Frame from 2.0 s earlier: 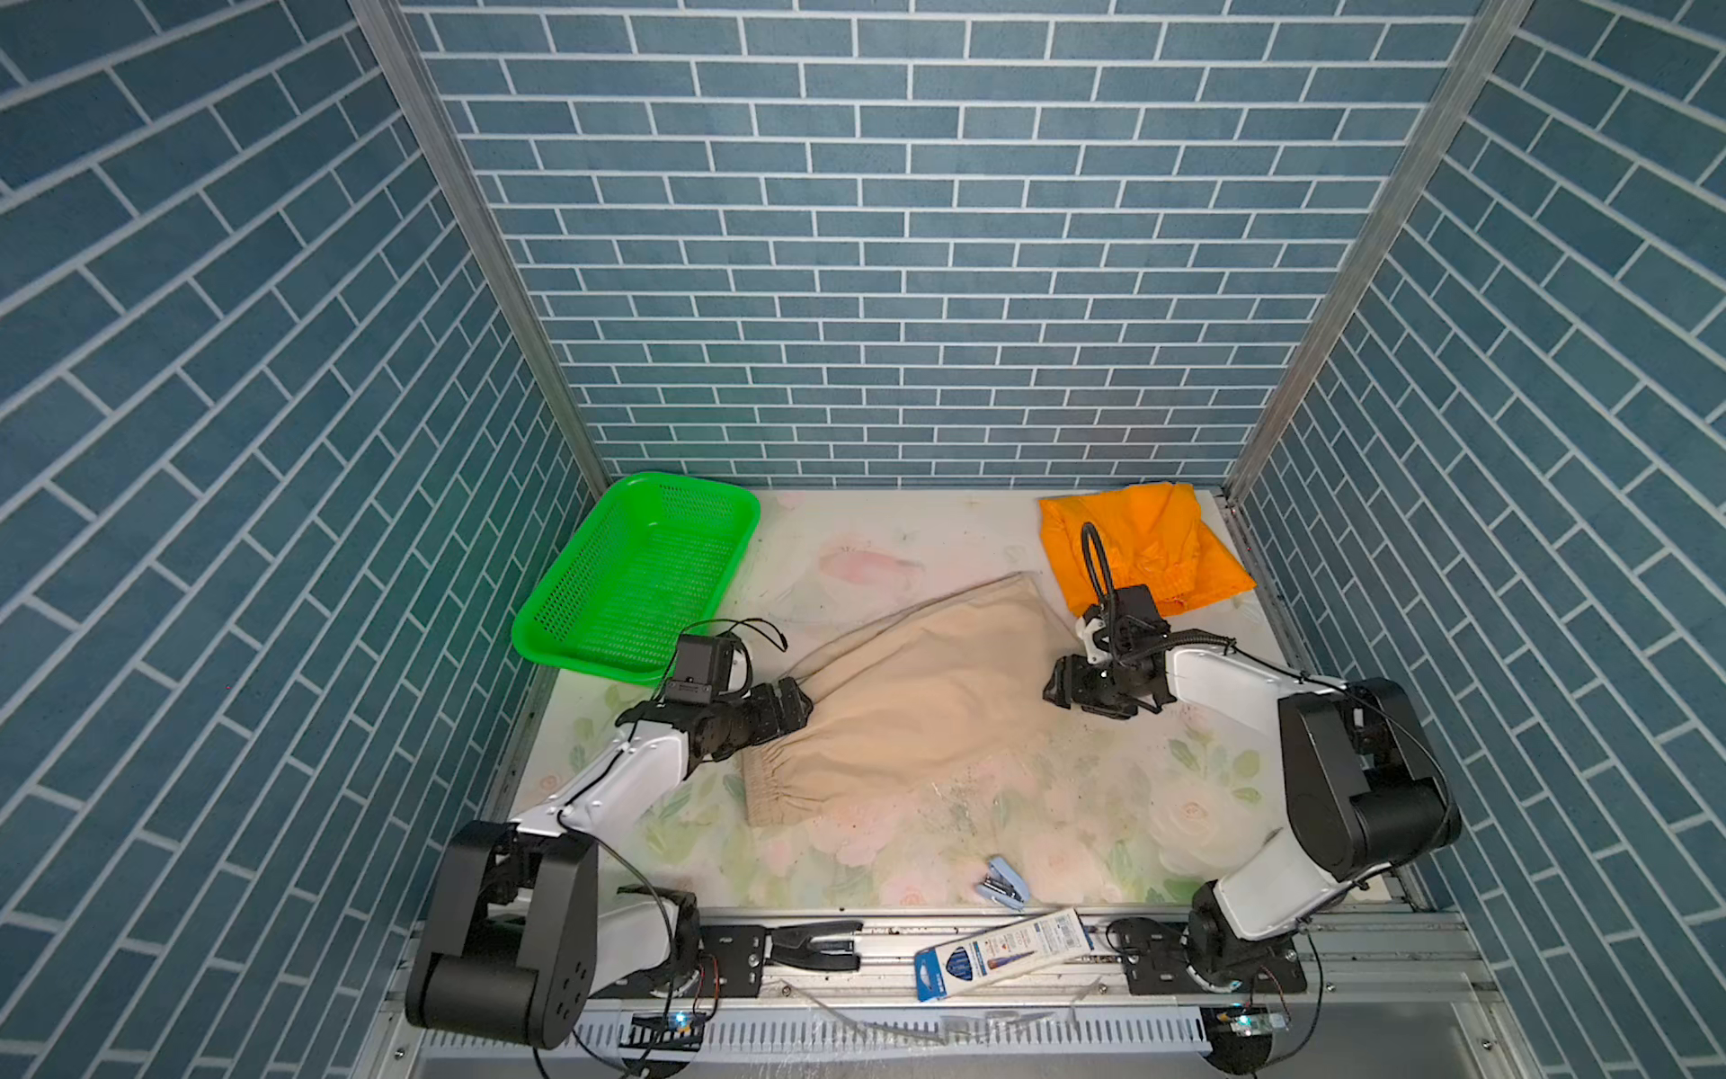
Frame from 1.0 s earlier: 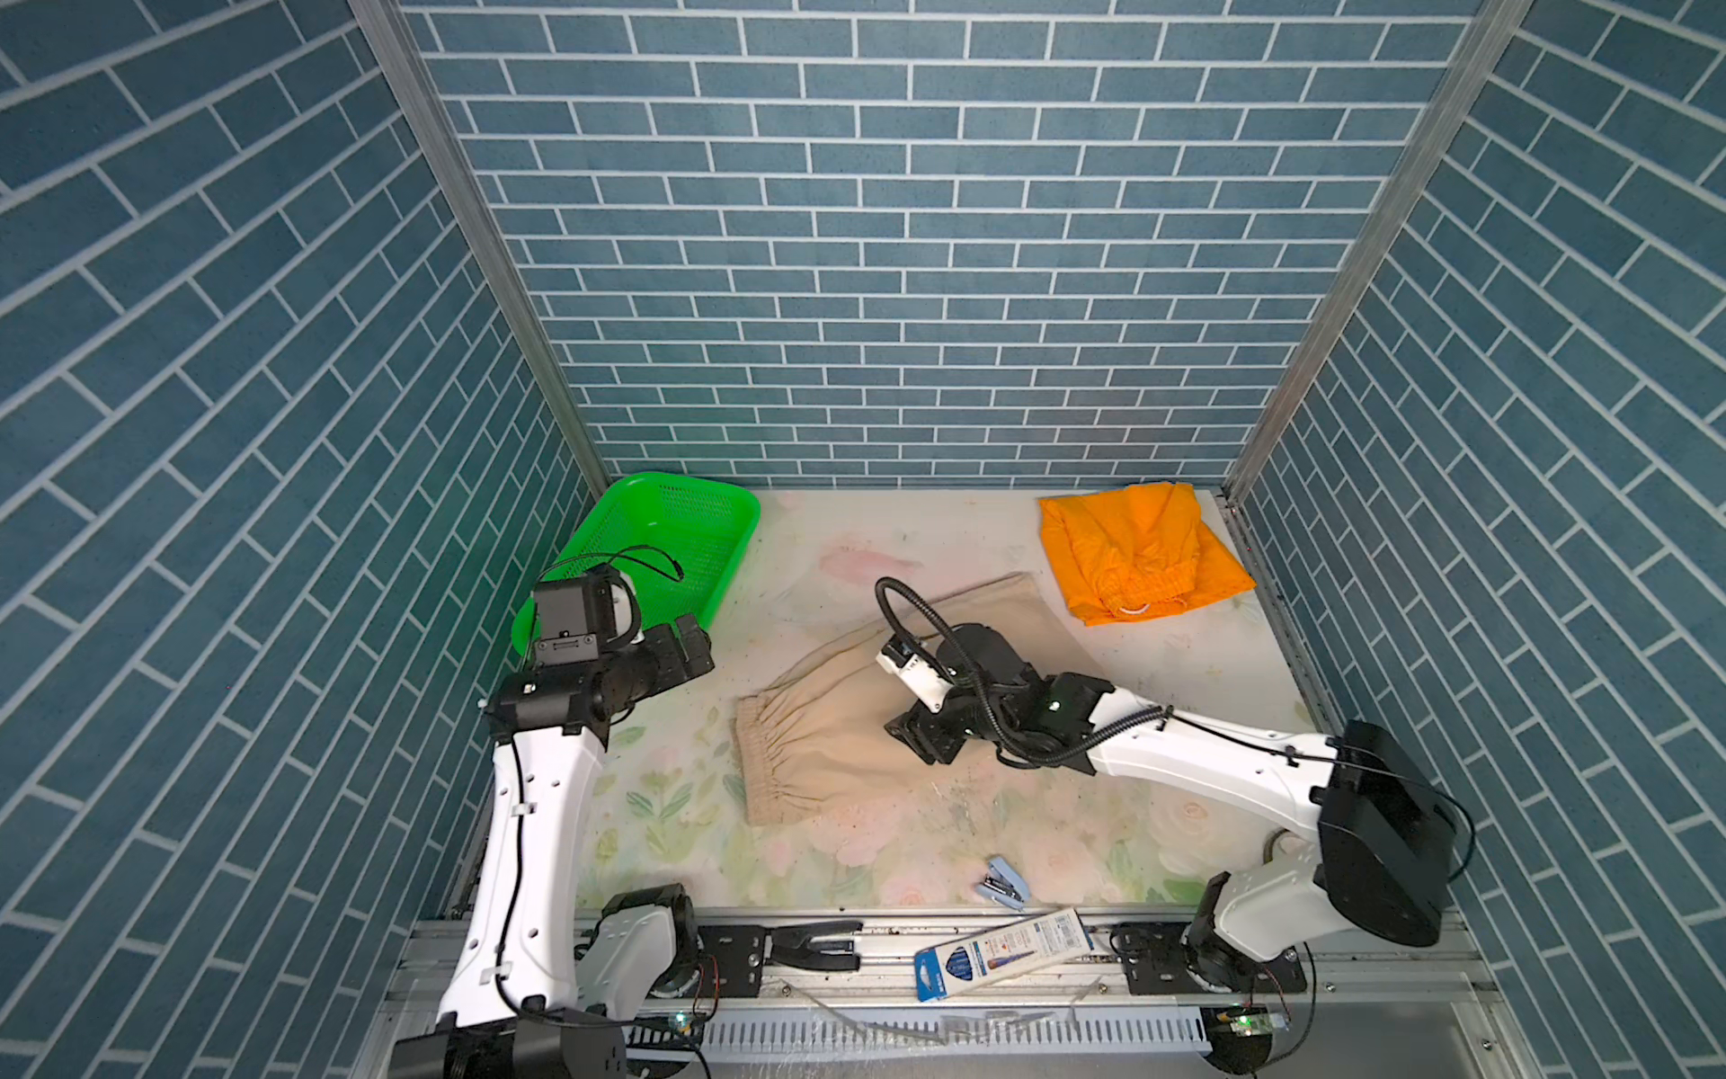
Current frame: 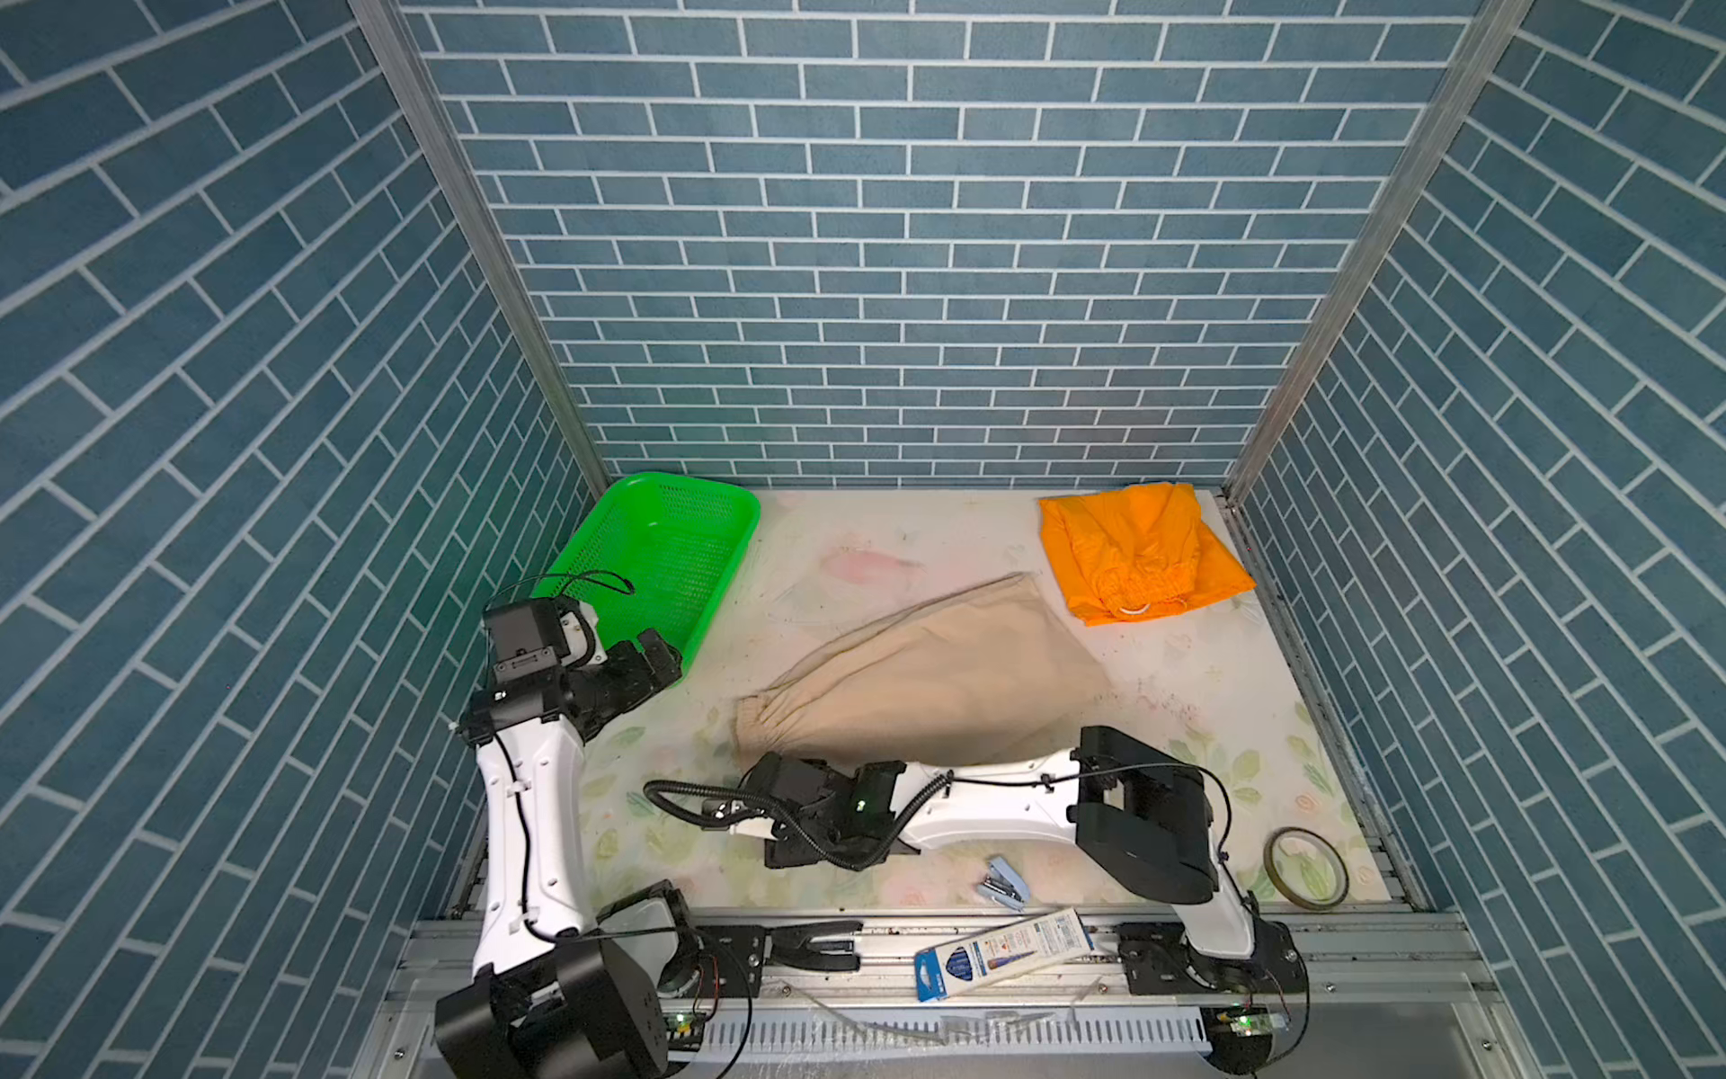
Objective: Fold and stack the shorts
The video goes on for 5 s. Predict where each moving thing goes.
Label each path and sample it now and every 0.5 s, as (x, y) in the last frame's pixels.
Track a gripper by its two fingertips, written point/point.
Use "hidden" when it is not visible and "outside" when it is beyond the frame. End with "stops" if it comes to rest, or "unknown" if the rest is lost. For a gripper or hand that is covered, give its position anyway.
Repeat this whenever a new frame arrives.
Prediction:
beige shorts: (928, 685) (928, 685) (928, 685) (931, 684) (935, 682) (925, 682) (907, 682) (888, 682) (861, 692) (851, 716) (854, 720)
robot's left gripper: (618, 698)/(678, 656) (618, 699)/(677, 655) (637, 706)/(691, 661) (699, 746)/(732, 693) (739, 764)/(769, 712) (753, 746)/(779, 709) (768, 702)/(771, 699) (755, 673)/(758, 671) (736, 655)/(741, 654) (729, 640)/(734, 639) (753, 636)/(757, 636)
robot's right gripper: (770, 835)/(773, 776) (776, 816)/(779, 770) (785, 794)/(786, 791) (787, 776)/(788, 774) (779, 766)/(780, 764) (776, 771)/(777, 768) (766, 787)/(779, 750) (888, 680)/(889, 678) (851, 760)/(852, 759) (832, 739)/(833, 738) (807, 662)/(808, 661)

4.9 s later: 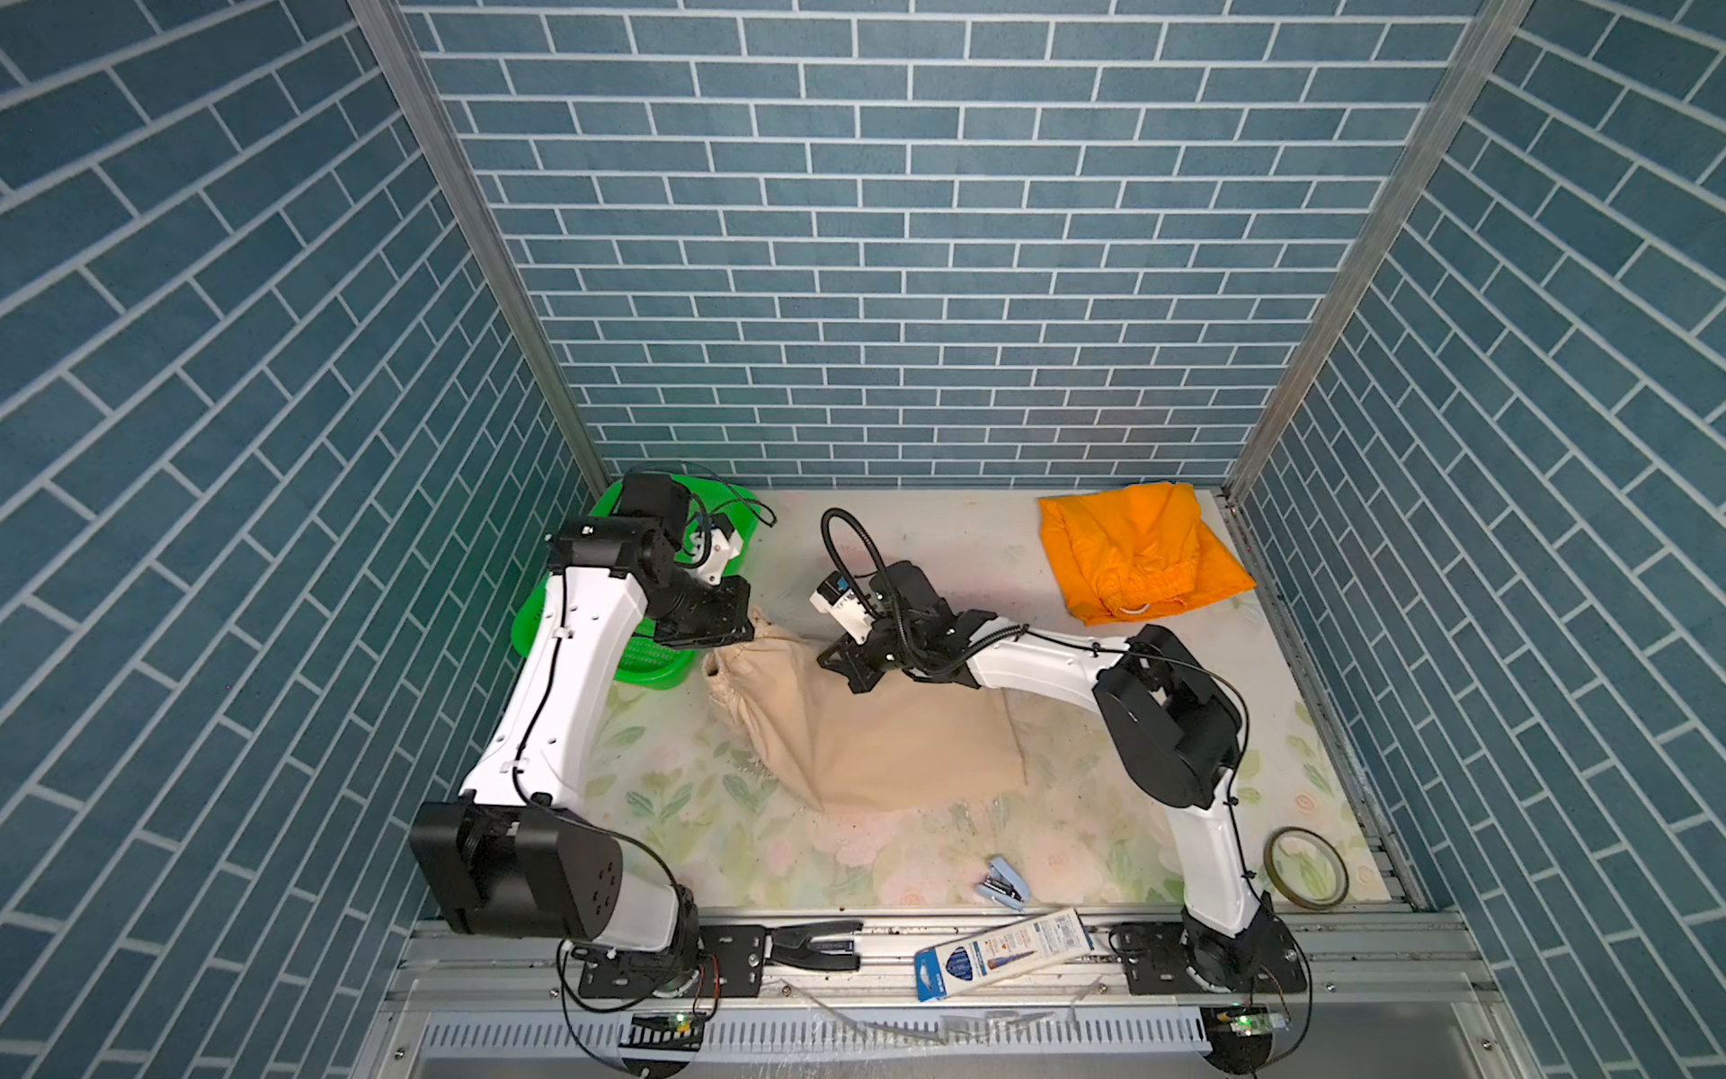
beige shorts: (855, 720) (851, 718) (850, 713) (856, 712) (870, 712) (881, 717) (892, 718) stops
robot's left gripper: (748, 636)/(752, 635) (745, 634)/(749, 634) (746, 622)/(750, 621) (751, 618)/(756, 618) (825, 619)/(829, 620) (912, 653)/(916, 654) (945, 656)/(1007, 679) (796, 614)/(868, 625) (848, 641)/(869, 645) (847, 649)/(877, 655) (775, 634)/(842, 631)
robot's right gripper: (819, 663)/(819, 662) (805, 661)/(805, 661) (825, 733)/(825, 732) (813, 796)/(814, 795) (955, 744)/(956, 743) (957, 763)/(958, 763) (973, 776)/(986, 773) (992, 720)/(1016, 715) (975, 754)/(978, 753) (978, 754)/(992, 749) (922, 678)/(946, 664)

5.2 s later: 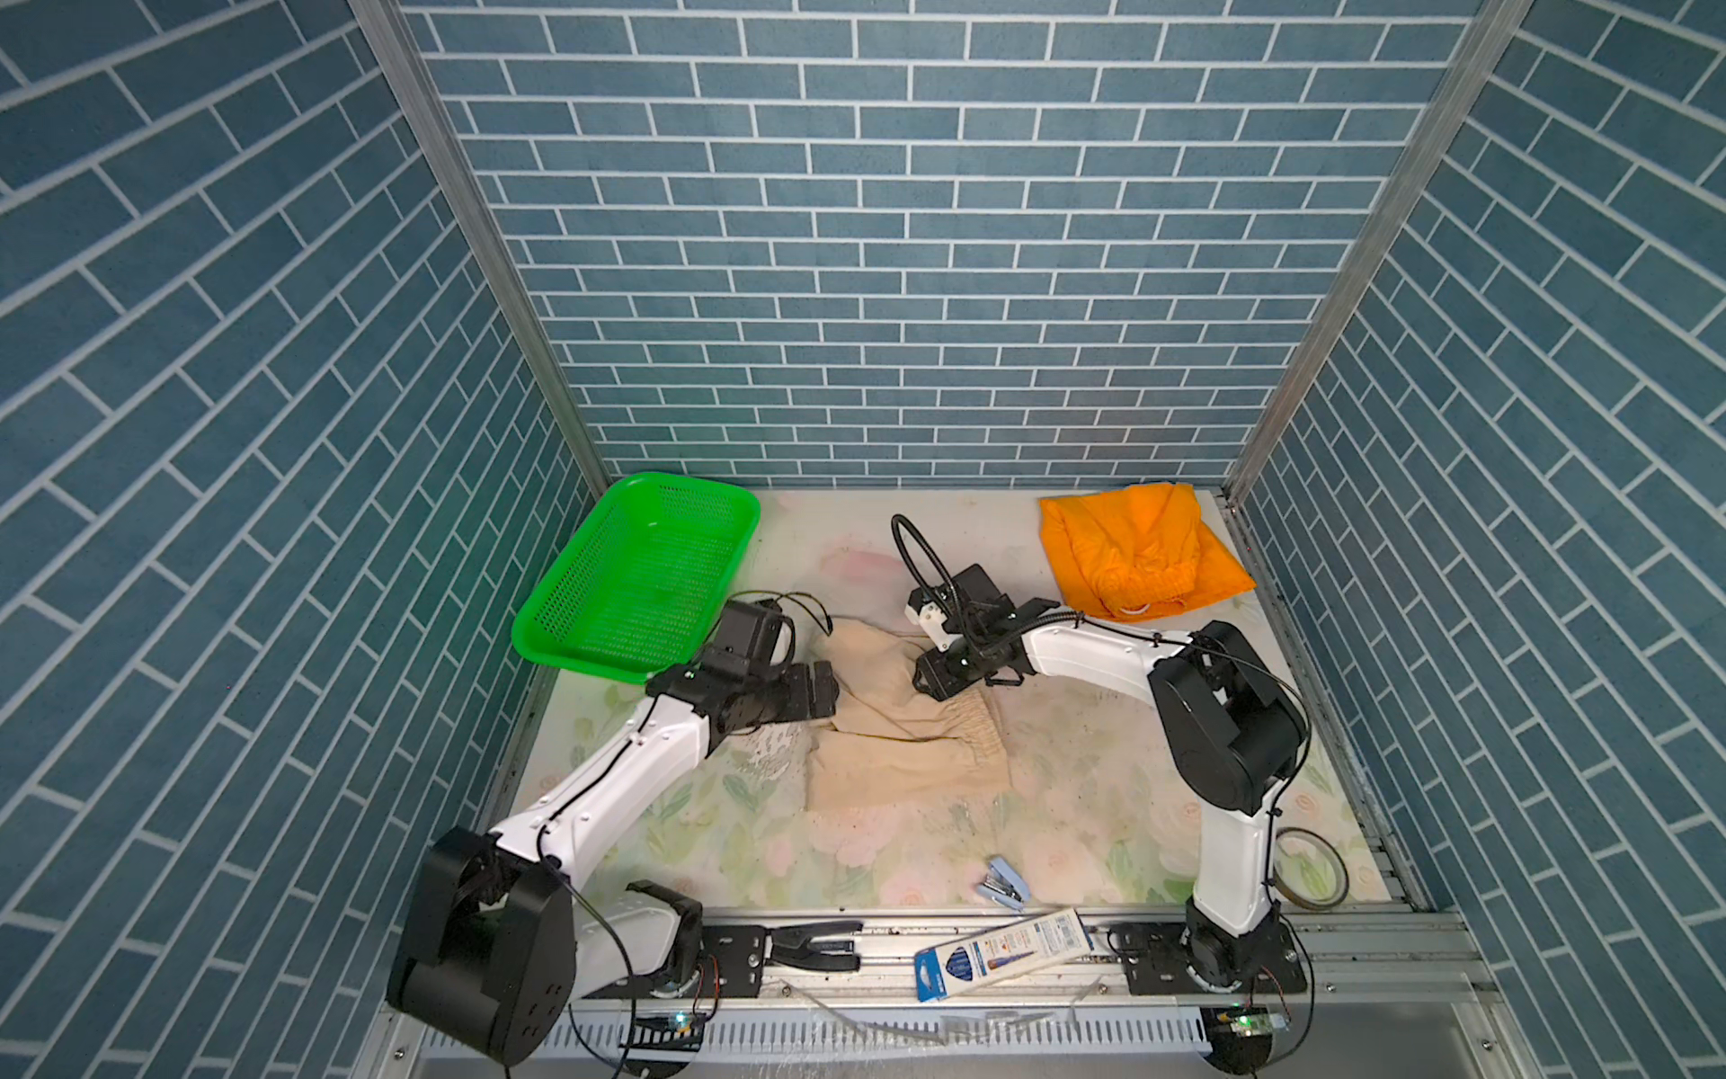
beige shorts: (901, 720) (903, 718) (903, 719) (903, 720) (903, 720) (903, 720) (903, 720) (912, 703) (927, 661) (947, 639) (947, 639)
robot's left gripper: (773, 699)/(837, 690) (791, 755)/(847, 740) (804, 781)/(849, 769) (801, 763)/(846, 753) (786, 696)/(848, 692) (767, 737)/(824, 732) (764, 743)/(820, 738) (764, 745)/(821, 740) (765, 746)/(822, 741) (772, 736)/(828, 732) (776, 726)/(836, 723)
robot's right gripper: (918, 684)/(940, 670) (899, 646)/(920, 626) (864, 661)/(883, 639) (905, 626)/(927, 610) (972, 632)/(1002, 615) (860, 651)/(884, 621) (848, 648)/(871, 617) (847, 657)/(855, 644) (908, 614)/(909, 613) (1006, 604)/(1024, 602) (1090, 522)/(1133, 520)

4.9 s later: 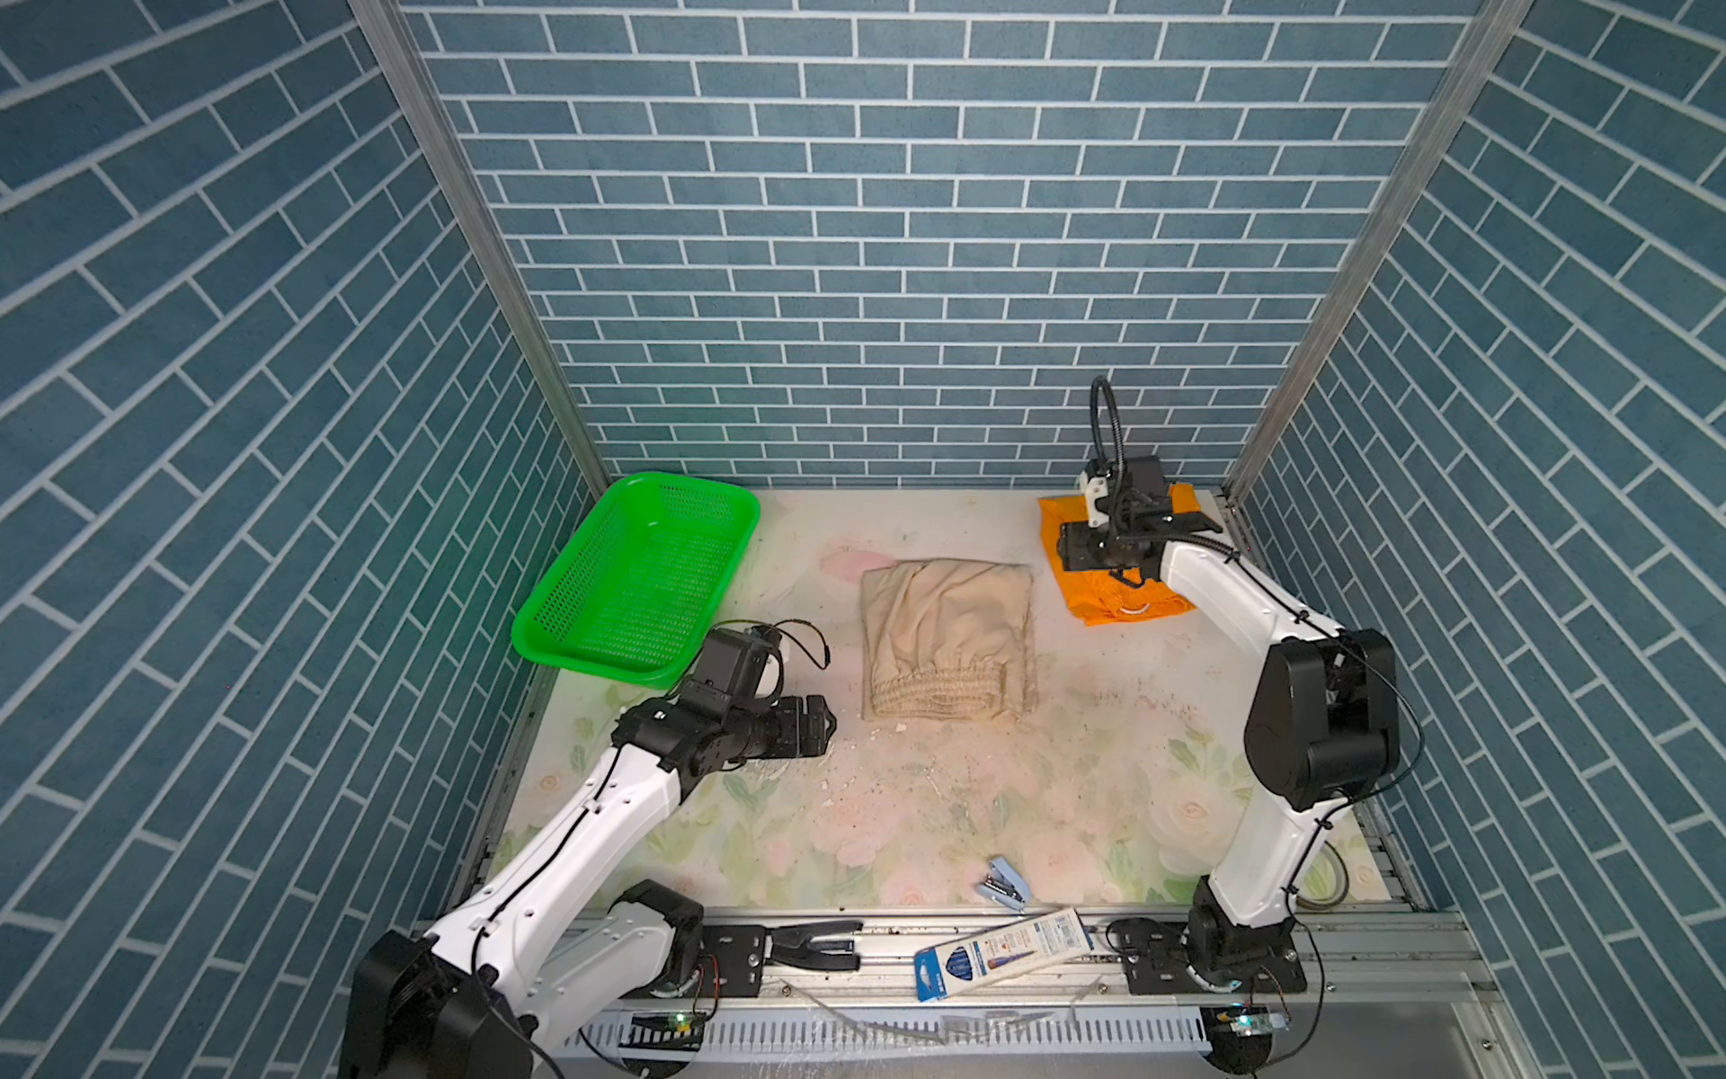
beige shorts: (947, 639) (947, 639) (947, 639) (947, 639) (947, 639) (947, 639) (947, 639) (949, 639) (960, 646) (997, 643) (1065, 641)
orange shorts: (1138, 550) (1138, 550) (1130, 564) (1160, 672) (1165, 688) stops
robot's left gripper: (775, 728)/(834, 725) (777, 722)/(841, 718) (770, 711)/(836, 707) (769, 705)/(835, 701) (802, 660)/(862, 656) (824, 660)/(880, 655) (846, 657)/(888, 650) (882, 659)/(884, 659) (904, 652)/(906, 652) (947, 636)/(949, 636) (1025, 631)/(1027, 632)
robot's right gripper: (1063, 547)/(1102, 544) (1115, 553)/(1156, 552) (1106, 582)/(1146, 582) (1125, 686)/(1170, 695) (1092, 631)/(1137, 639) (1010, 642)/(1050, 650) (994, 627)/(1028, 637) (996, 638)/(998, 639) (1001, 638)/(1003, 638) (1029, 617)/(1032, 618) (1094, 602)/(1096, 603)

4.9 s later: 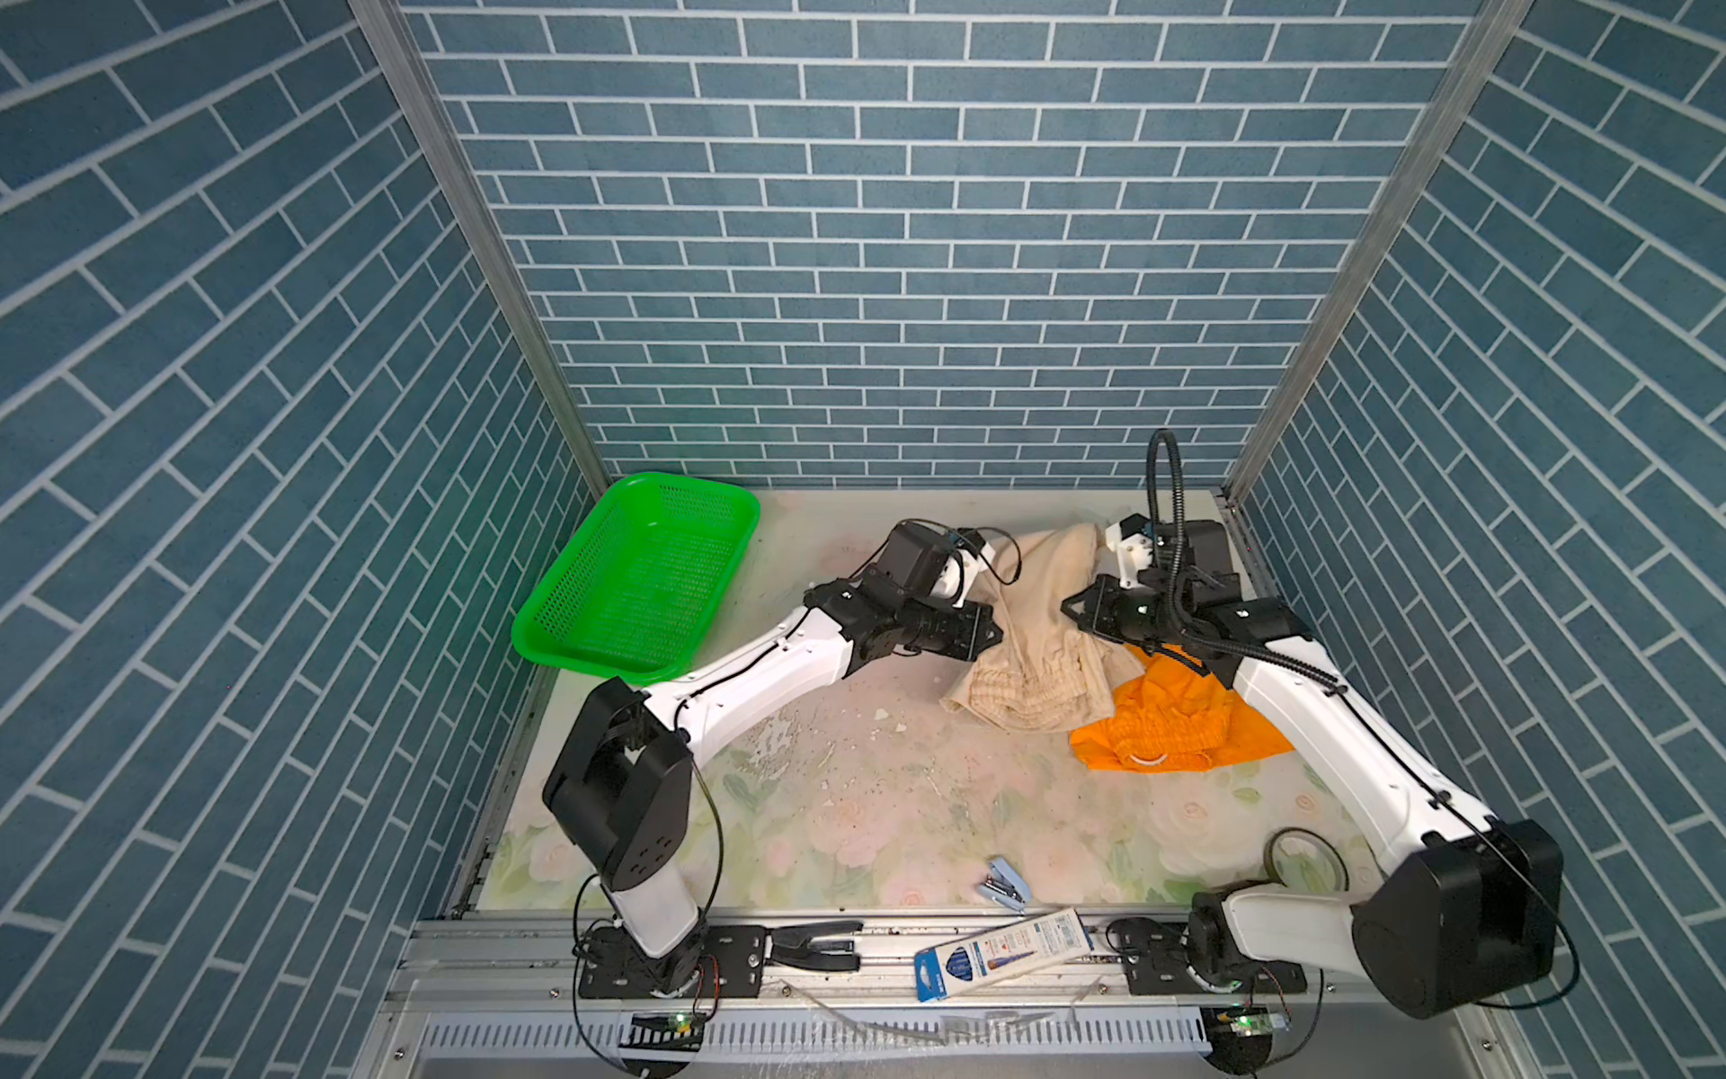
beige shorts: (1044, 634) (1149, 669) (1187, 677) (1179, 682) (1176, 677) (1168, 677) (1159, 652) (1153, 622) (1151, 585) (1149, 556) (1149, 556)
orange shorts: (1165, 688) (1165, 688) (1165, 688) (1165, 688) (1165, 688) (1160, 688) (1151, 663) (1145, 632) (1143, 594) (1141, 564) (1141, 564)
robot's left gripper: (1001, 635)/(1003, 636) (1118, 641)/(1120, 641) (1157, 662)/(1159, 663) (1111, 670)/(1136, 681) (1029, 598)/(1087, 615) (925, 646)/(947, 652) (843, 647)/(885, 654) (788, 650)/(858, 656) (685, 669)/(759, 659) (610, 683)/(682, 667) (645, 643)/(715, 636)
robot's right gripper: (1068, 605)/(1070, 606) (1178, 636)/(1180, 637) (1217, 641)/(1219, 643) (1205, 651)/(1220, 665) (1240, 625)/(1272, 649) (1178, 755)/(1179, 756) (1159, 776)/(1160, 777) (1146, 692)/(1147, 693) (1147, 638)/(1151, 640) (1174, 654)/(1221, 669) (1164, 642)/(1213, 651)

